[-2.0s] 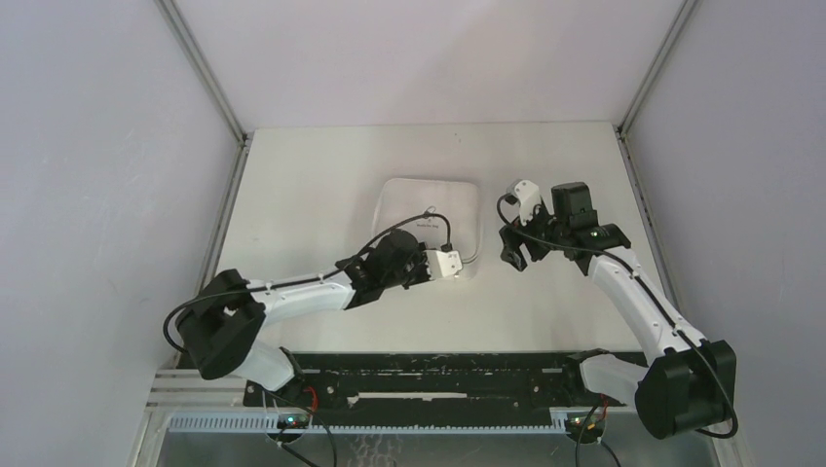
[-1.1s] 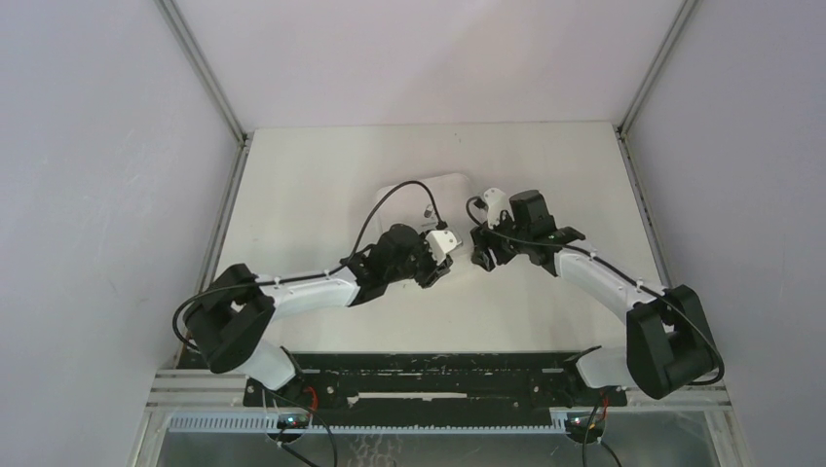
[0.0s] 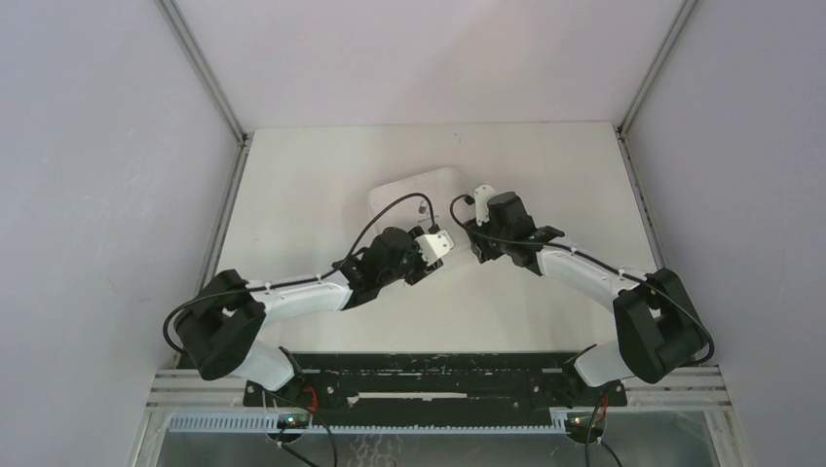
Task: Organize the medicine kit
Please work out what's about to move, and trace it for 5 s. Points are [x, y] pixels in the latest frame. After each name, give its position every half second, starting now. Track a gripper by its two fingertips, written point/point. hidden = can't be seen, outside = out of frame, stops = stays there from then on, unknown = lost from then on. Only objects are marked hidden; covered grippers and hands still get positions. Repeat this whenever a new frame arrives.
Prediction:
white zippered medicine bag: [423, 222] [423, 222] [423, 222] [423, 222] [423, 222] [424, 222] [426, 224] [426, 230] [422, 232] [420, 232] [415, 237]
robot's left gripper: [420, 245]/[431, 262] [424, 245]/[434, 261] [424, 245]/[434, 260] [425, 245]/[434, 260] [425, 246]/[434, 260] [429, 253]/[431, 256] [431, 259]/[431, 259] [424, 266]/[425, 278] [453, 249]/[454, 277] [452, 267]/[452, 267] [437, 281]/[437, 281]
robot's right gripper: [473, 249]/[486, 241] [473, 251]/[483, 245] [476, 249]/[483, 245] [476, 247]/[484, 241] [479, 245]/[483, 243] [481, 244]/[482, 244] [494, 237]/[495, 237] [488, 251]/[488, 251] stops

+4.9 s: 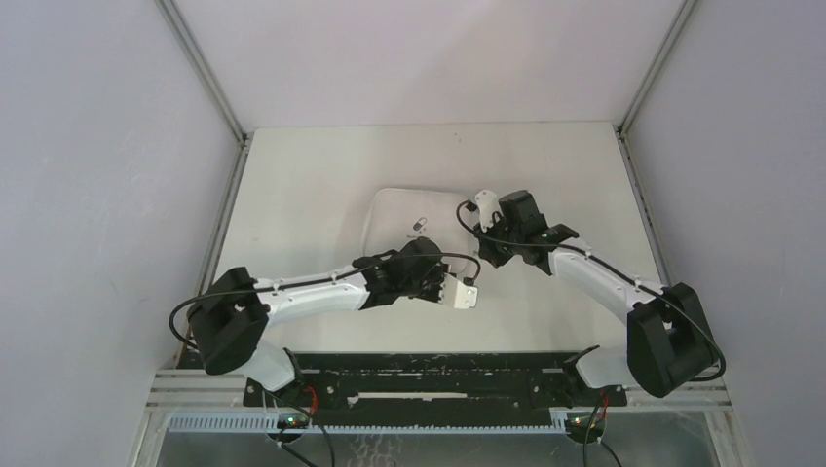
white zippered medicine bag: [416, 236] [411, 240] [407, 243] [409, 239] [414, 231] [409, 236] [408, 237] [409, 236] [406, 240] [403, 243] [399, 253]
robot's left gripper: [438, 279]/[438, 279] [414, 291]/[414, 291] [441, 264]/[443, 298] [447, 274]/[448, 286] [424, 283]/[424, 283] [409, 293]/[409, 297] [433, 262]/[435, 292] [449, 259]/[450, 272] [437, 270]/[437, 270] [422, 287]/[422, 287] [405, 302]/[405, 302]
robot's right gripper: [483, 253]/[483, 253] [477, 246]/[478, 246] [476, 248]/[477, 247] [478, 245]/[479, 245] [479, 250]/[480, 249] [475, 256]/[476, 255] [478, 249]/[479, 248] [477, 249]/[478, 248] [472, 252]/[472, 252] [464, 255]/[465, 255] [460, 240]/[460, 240]

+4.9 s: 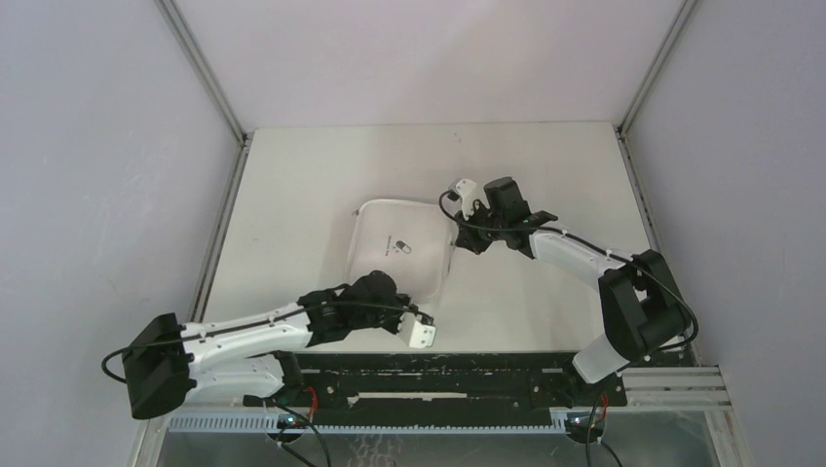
white zippered medicine bag: [399, 253] [397, 254] [396, 253] [398, 243] [399, 234] [398, 233] [397, 233] [396, 232] [395, 232] stops
robot's left gripper: [407, 301]/[407, 301] [392, 279]/[391, 313] [432, 262]/[440, 298] [425, 273]/[428, 284] [402, 277]/[402, 277] [389, 280]/[389, 280] [423, 243]/[429, 268] [421, 254]/[422, 259] [415, 256]/[415, 256] stops

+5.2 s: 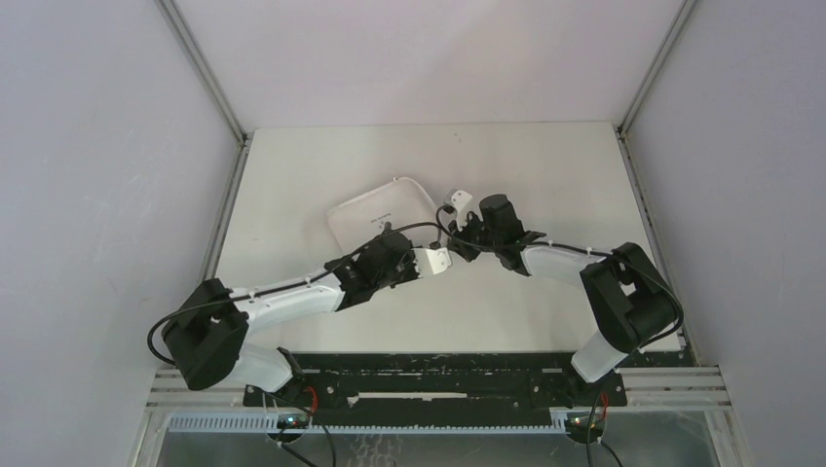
white zippered medicine bag: [388, 231] [383, 236] [382, 243] [381, 250] [383, 248] [383, 246] [378, 253] [377, 256] [377, 258] [378, 257] [386, 250]
robot's left gripper: [410, 260]/[410, 260] [402, 270]/[402, 270] [394, 284]/[394, 284] [387, 281]/[385, 294] [420, 263]/[421, 293] [418, 280]/[418, 280] [402, 301]/[402, 301] [394, 309]/[394, 309] [393, 310]/[393, 310] [399, 307]/[399, 307] [412, 294]/[412, 294]
robot's right gripper: [448, 244]/[449, 244] [449, 244]/[450, 243] [445, 240]/[446, 239] [443, 246]/[443, 245] [443, 246]/[444, 246] [447, 242]/[447, 241] [450, 240]/[451, 240] [448, 234]/[448, 233] [442, 229]/[442, 228] [450, 227]/[455, 218] [475, 215]/[492, 194]

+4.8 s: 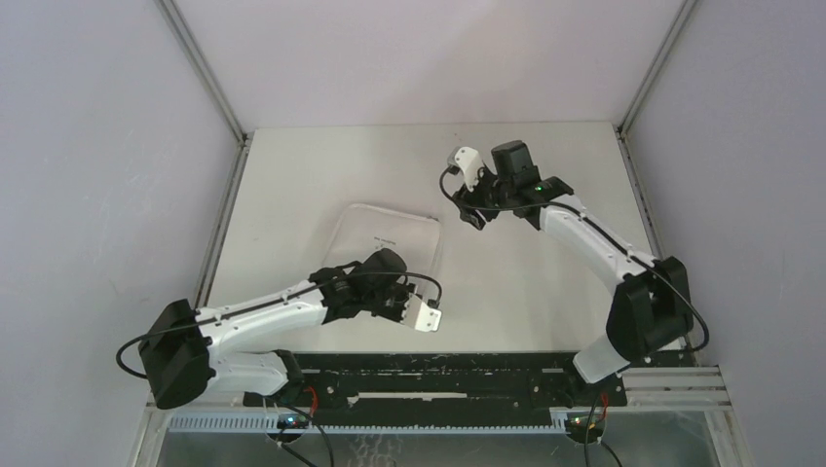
white zippered medicine bag: [381, 254] [394, 243] [419, 231] [422, 230] [425, 230] [425, 229] [427, 227] [437, 223] stops
robot's left gripper: [406, 301]/[406, 301] [432, 277]/[432, 277] [464, 259]/[464, 260] [465, 257]/[465, 262] [449, 244]/[451, 274] [420, 252]/[422, 271] [421, 258]/[421, 261] [432, 253]/[432, 257] [425, 226]/[434, 261] [393, 193]/[418, 223] [349, 191]/[380, 205]
robot's right gripper: [462, 217]/[475, 198] [508, 220]/[534, 200] [542, 231]/[577, 218] [543, 229]/[583, 216] [542, 230]/[582, 218] [540, 231]/[579, 218] [539, 233]/[578, 219] [538, 234]/[577, 220] [540, 235]/[578, 222] [545, 230]/[585, 218] [513, 228]/[545, 213]

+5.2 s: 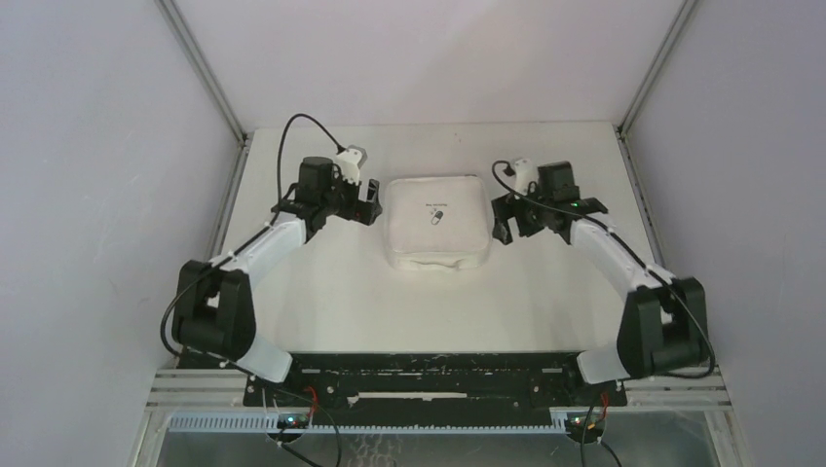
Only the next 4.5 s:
robot's left gripper: [351, 199]/[381, 210] [383, 220]/[392, 222] [379, 231]/[387, 234] [313, 193]/[349, 204] [269, 193]/[312, 196] [256, 206]/[300, 209] [260, 218]/[303, 221] stops
robot's right gripper: [494, 234]/[521, 220] [479, 225]/[487, 222] [475, 237]/[490, 230] [509, 218]/[544, 204] [542, 200]/[584, 191] [553, 206]/[597, 198] [557, 223]/[602, 215] [560, 230]/[605, 219] stops

